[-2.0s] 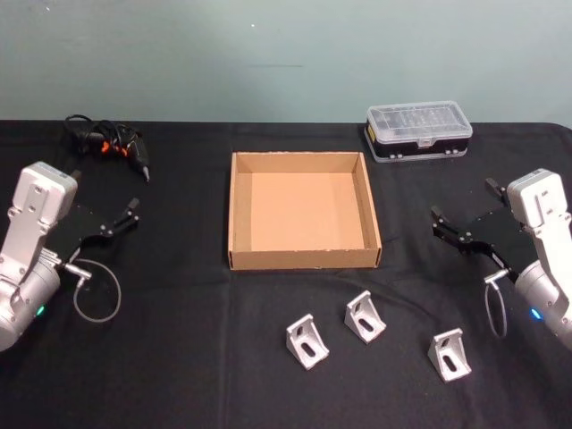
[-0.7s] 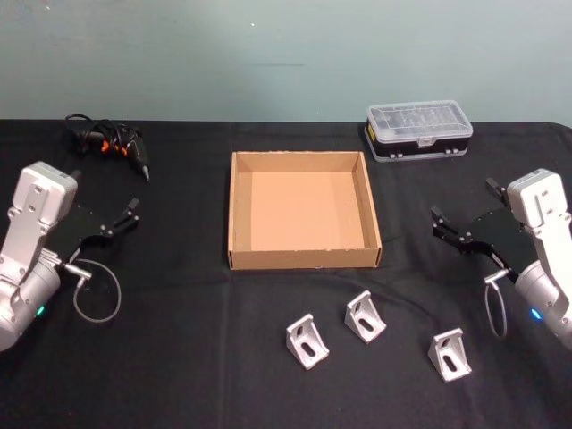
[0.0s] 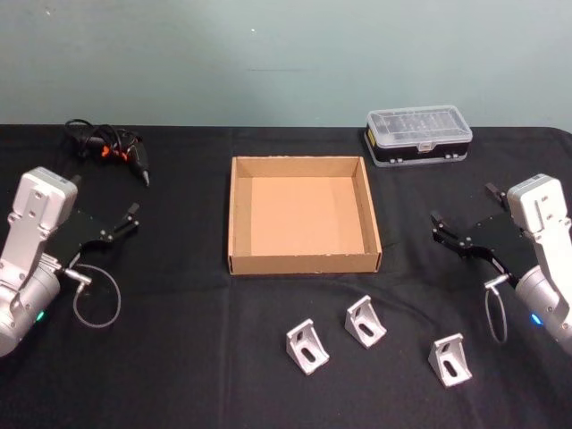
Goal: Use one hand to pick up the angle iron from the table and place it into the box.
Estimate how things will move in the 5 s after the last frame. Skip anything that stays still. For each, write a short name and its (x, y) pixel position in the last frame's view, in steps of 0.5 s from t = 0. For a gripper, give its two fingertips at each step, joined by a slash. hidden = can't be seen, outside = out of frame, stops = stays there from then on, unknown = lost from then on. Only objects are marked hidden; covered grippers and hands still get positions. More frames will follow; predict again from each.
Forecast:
silver angle bracket: (450, 357) (450, 357) (450, 357) (450, 357) (450, 357) (450, 357) (450, 357) (450, 357) (449, 356) (448, 354) (446, 335)
robot's right gripper: (437, 213)/(488, 186) (437, 213)/(488, 186) (447, 211)/(500, 187) (464, 228)/(516, 205) (449, 284)/(495, 262) (449, 330)/(495, 304) (437, 357)/(481, 329) (424, 360)/(467, 330) (422, 362)/(466, 331) (428, 357)/(459, 334) (434, 353)/(454, 338)

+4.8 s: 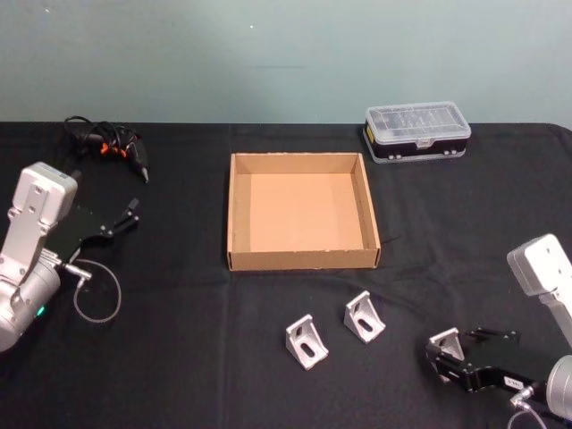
silver angle bracket: (448, 353) (444, 308) (433, 263) (389, 220) (360, 207) (346, 205) (342, 206) (339, 215) (340, 222) stops
robot's right gripper: (434, 353)/(454, 338) (437, 336)/(458, 320) (417, 261)/(439, 244) (369, 214)/(390, 197) (346, 207)/(364, 191) (332, 206)/(349, 191) (329, 213)/(346, 198) (326, 216)/(347, 197) (325, 207)/(363, 177) (344, 190)/(387, 159) (363, 235)/(406, 199)

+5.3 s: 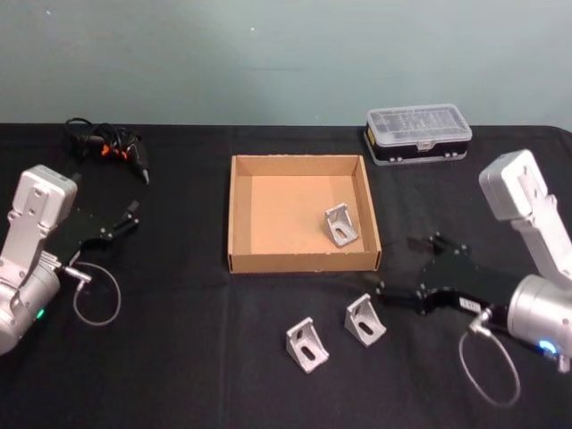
silver angle bracket: (365, 318) (365, 318) (365, 318) (365, 318) (365, 318) (365, 317) (366, 310) (362, 292) (337, 240) (312, 212) (308, 215)
robot's right gripper: (371, 281)/(412, 242) (367, 324)/(405, 284) (355, 329)/(393, 290) (346, 329)/(383, 291) (338, 327)/(375, 289) (340, 325)/(370, 293) (349, 317)/(366, 299) (346, 292)/(364, 274) (319, 236)/(337, 218) (291, 215)/(308, 198) (289, 212)/(306, 196)

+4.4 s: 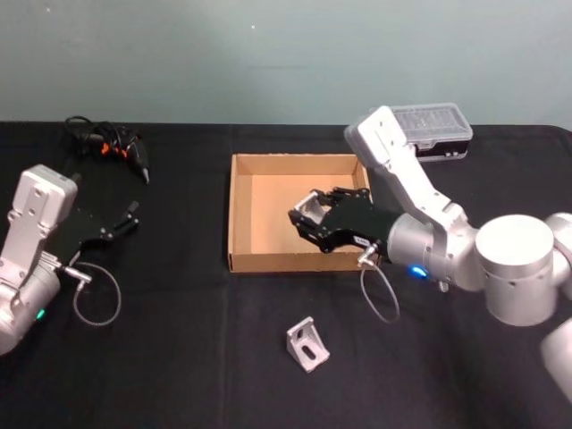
silver angle bracket: (313, 211) (309, 214) (305, 218) (302, 222) (304, 229) stops
robot's right gripper: (295, 215)/(312, 197) (288, 212)/(305, 196) (289, 218)/(305, 203) (285, 224)/(309, 201) (283, 220)/(320, 186) (299, 222)/(338, 184) (320, 294)/(359, 249) (311, 349)/(349, 304) (290, 357)/(327, 313) (280, 355)/(318, 312) (278, 355)/(315, 312)

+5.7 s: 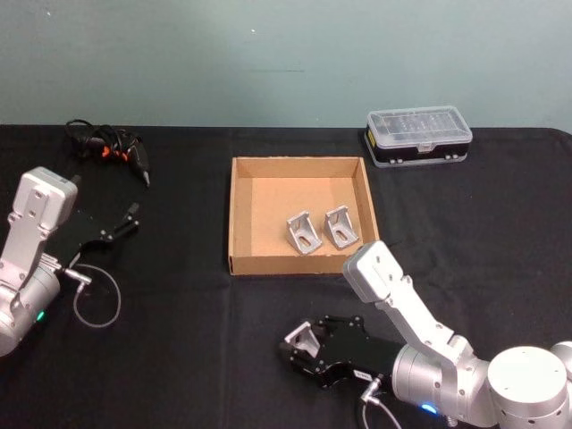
silver angle bracket: (305, 344) (315, 317) (352, 200) (344, 170) (333, 169) (326, 172) (322, 177) (318, 182) (316, 189) stops
robot's right gripper: (287, 346)/(304, 325) (298, 314)/(316, 293) (335, 205)/(356, 186) (329, 173)/(348, 157) (317, 172)/(335, 157) (312, 176)/(330, 162) (307, 177)/(324, 163) (305, 180)/(323, 165) (298, 182)/(333, 154) (310, 168)/(352, 136) (374, 183)/(423, 152)

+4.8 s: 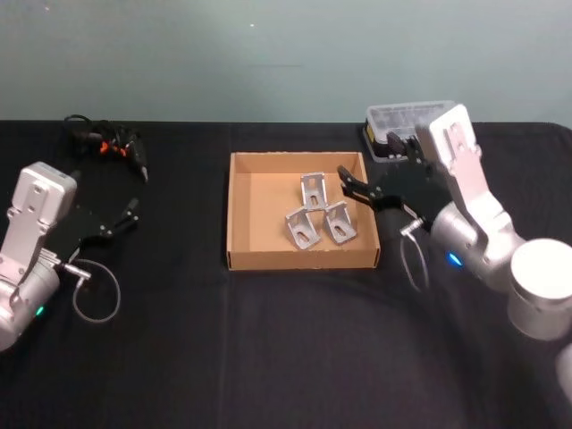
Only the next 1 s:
robot's right gripper: (345, 174)/(392, 142) (394, 196)/(445, 167) (393, 196)/(443, 166)

